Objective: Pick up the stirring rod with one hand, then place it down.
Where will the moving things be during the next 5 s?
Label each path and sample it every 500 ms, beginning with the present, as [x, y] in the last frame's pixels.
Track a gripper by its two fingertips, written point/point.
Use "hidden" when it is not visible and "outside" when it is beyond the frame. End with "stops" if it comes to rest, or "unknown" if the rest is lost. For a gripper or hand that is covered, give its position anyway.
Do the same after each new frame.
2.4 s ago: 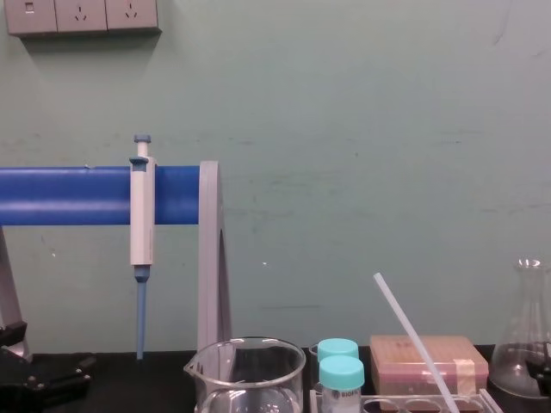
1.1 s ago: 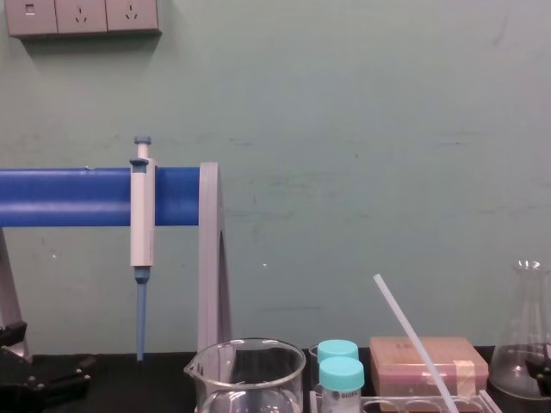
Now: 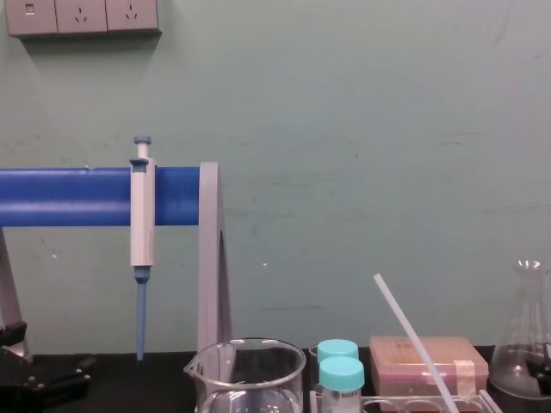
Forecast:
right black gripper: [530, 367]/[549, 330] [508, 328]/[545, 288] [458, 309]/[512, 267] [416, 305]/[463, 267] [393, 311]/[434, 278] [379, 316]/[417, 288] [378, 322]/[414, 294] [376, 327]/[412, 300] [384, 321]/[404, 305] [392, 317]/[401, 309] [395, 314]/[402, 309]

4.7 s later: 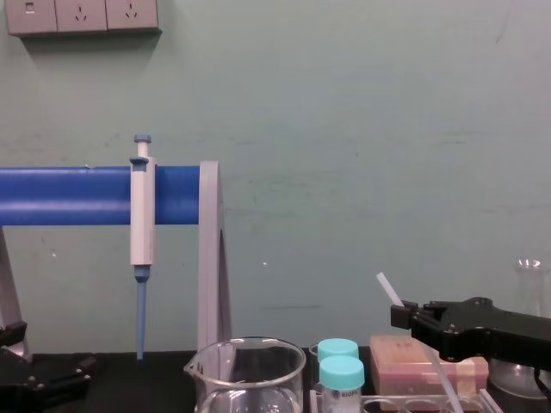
white stirring rod: [435, 367] [435, 362] [429, 311] [459, 292] [489, 273] [511, 269] [516, 281] stops
right black gripper: [395, 316]/[402, 311] [395, 312]/[402, 307] [392, 255]/[399, 250] [424, 234]/[435, 228] [457, 212]/[470, 205] [481, 207]/[495, 199] [486, 218]/[500, 210] stops

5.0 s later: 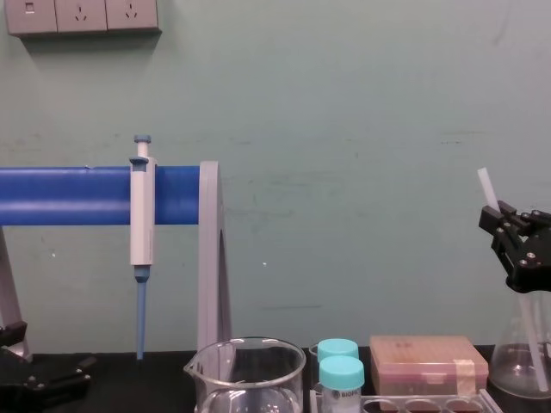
white stirring rod: [516, 281] [516, 281] [516, 281] [516, 281] [501, 278] [476, 283] [451, 292] [430, 303] [431, 324] [433, 339] [433, 342]
right black gripper: [485, 217]/[499, 209] [485, 217]/[499, 209] [485, 217]/[499, 209] [485, 217]/[499, 209] [469, 216]/[484, 208] [444, 221]/[458, 212] [418, 231]/[432, 222] [398, 243]/[410, 234] [398, 264]/[411, 255] [401, 279]/[414, 271] [402, 282]/[414, 274]

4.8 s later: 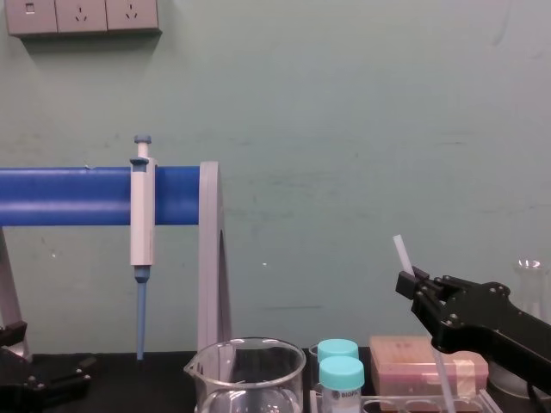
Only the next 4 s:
white stirring rod: [433, 342] [434, 342] [431, 355] [429, 366] stops
right black gripper: [401, 282]/[414, 274] [402, 282]/[415, 274] [389, 286]/[420, 269] [378, 290]/[425, 265] [397, 269]/[454, 246] [458, 255]/[519, 234] [500, 292]/[549, 267] [508, 316]/[549, 290] [508, 317]/[549, 290]

